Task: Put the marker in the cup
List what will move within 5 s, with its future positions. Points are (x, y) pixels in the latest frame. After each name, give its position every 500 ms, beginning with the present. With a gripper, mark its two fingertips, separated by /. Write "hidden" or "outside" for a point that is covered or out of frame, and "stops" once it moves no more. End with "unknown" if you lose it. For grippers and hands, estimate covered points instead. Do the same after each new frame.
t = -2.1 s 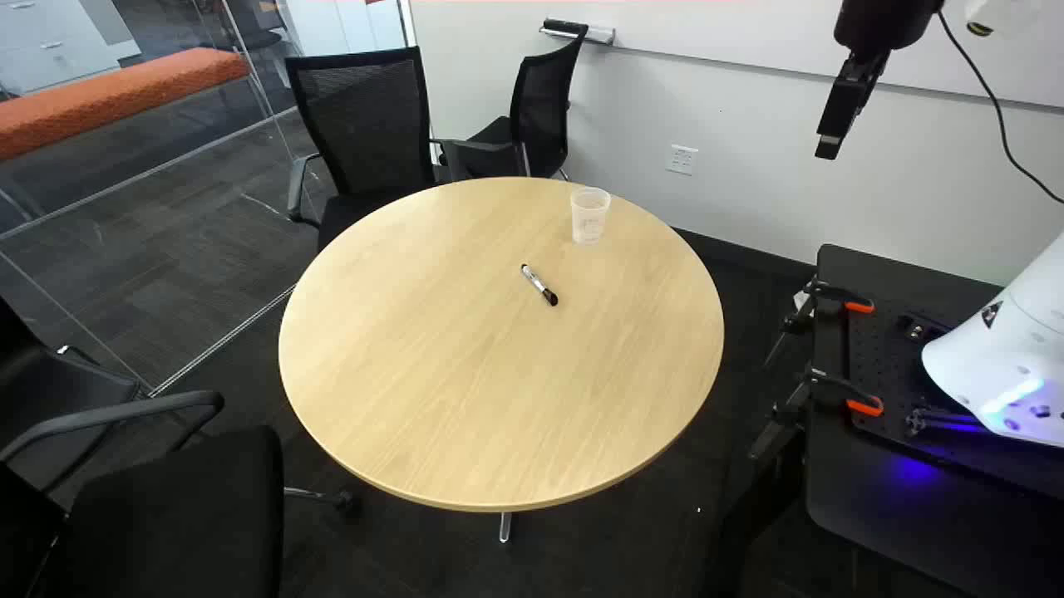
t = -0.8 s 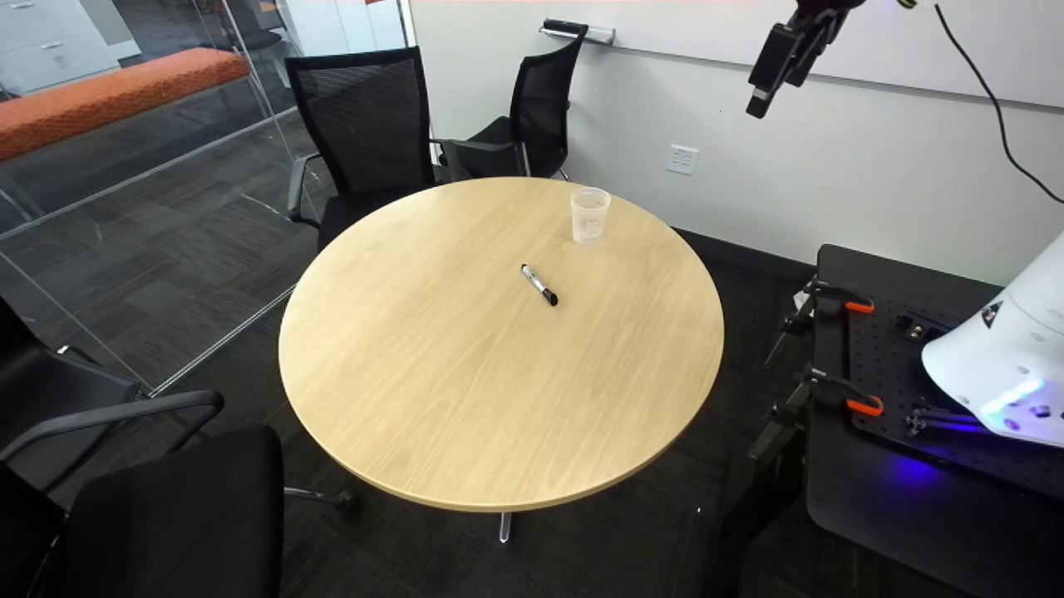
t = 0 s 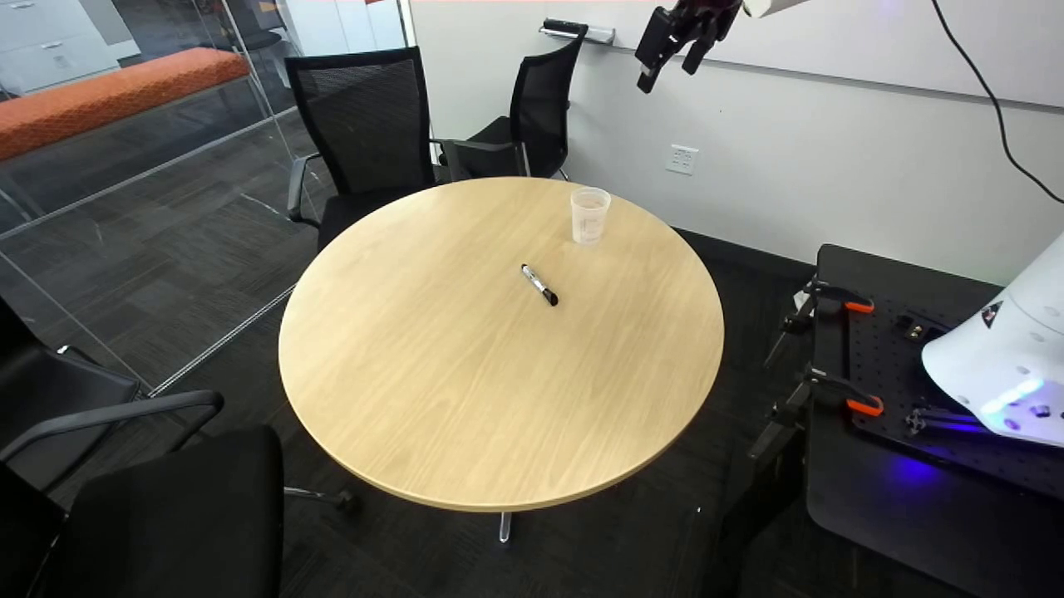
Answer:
gripper: (684, 69)/(643, 87) (636, 112)/(596, 129) (614, 165)/(576, 185) (611, 169)/(573, 188) (584, 197)/(544, 208) (560, 217)/(519, 223) (547, 243)/(509, 249) (547, 265)/(510, 273) (543, 273)/(511, 281) (528, 279)/(517, 282) (522, 277)/(515, 279)

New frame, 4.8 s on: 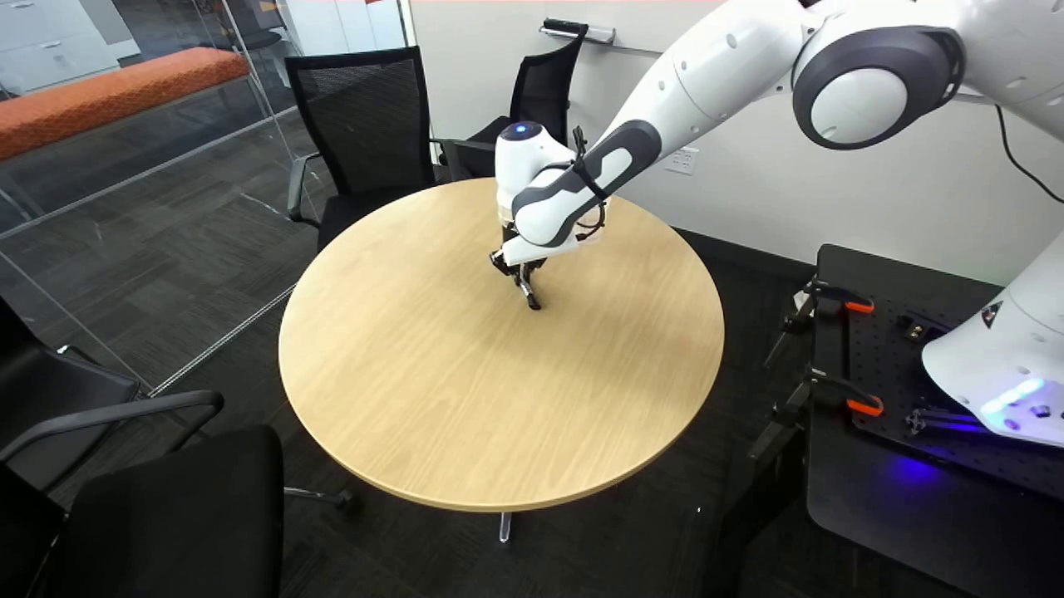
black and white marker: (527, 289) (526, 273) (527, 255) (543, 224) (567, 196) hidden hidden hidden hidden hidden hidden
gripper: (525, 279)/(518, 281) (516, 268)/(509, 270) (525, 243)/(517, 245) (544, 208)/(536, 209) (574, 175)/(565, 175) (621, 142)/(614, 140) (633, 132)/(625, 130) (625, 135)/(618, 133) (605, 136)/(598, 134) (595, 149)/(588, 148) (603, 162)/(588, 160)

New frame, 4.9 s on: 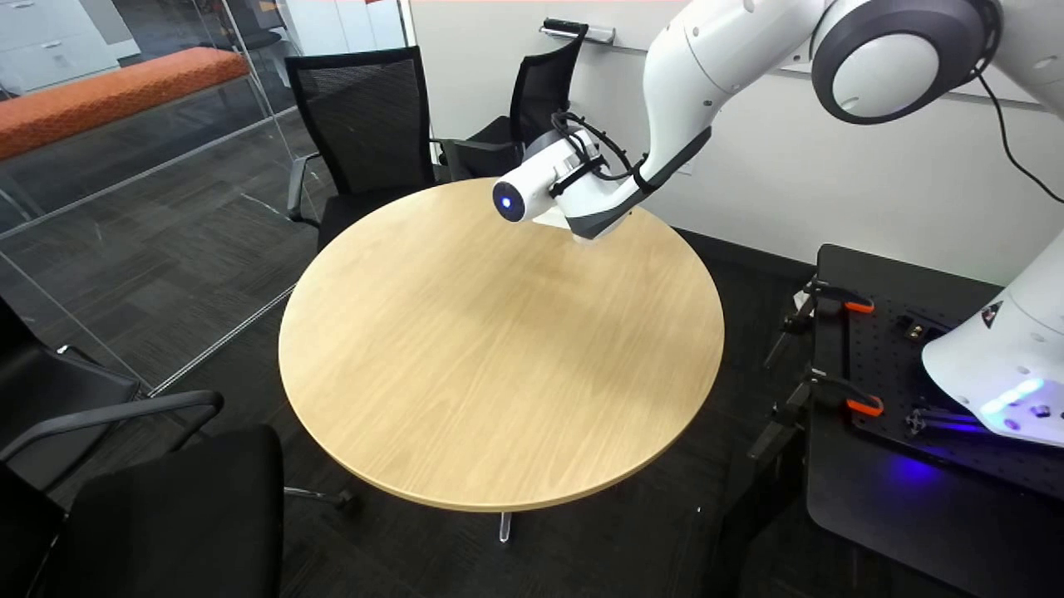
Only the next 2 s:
gripper: (600, 160)/(590, 159) (607, 161)/(576, 158) (606, 142)/(567, 135) (637, 123)/(594, 114) (658, 118)/(612, 109)

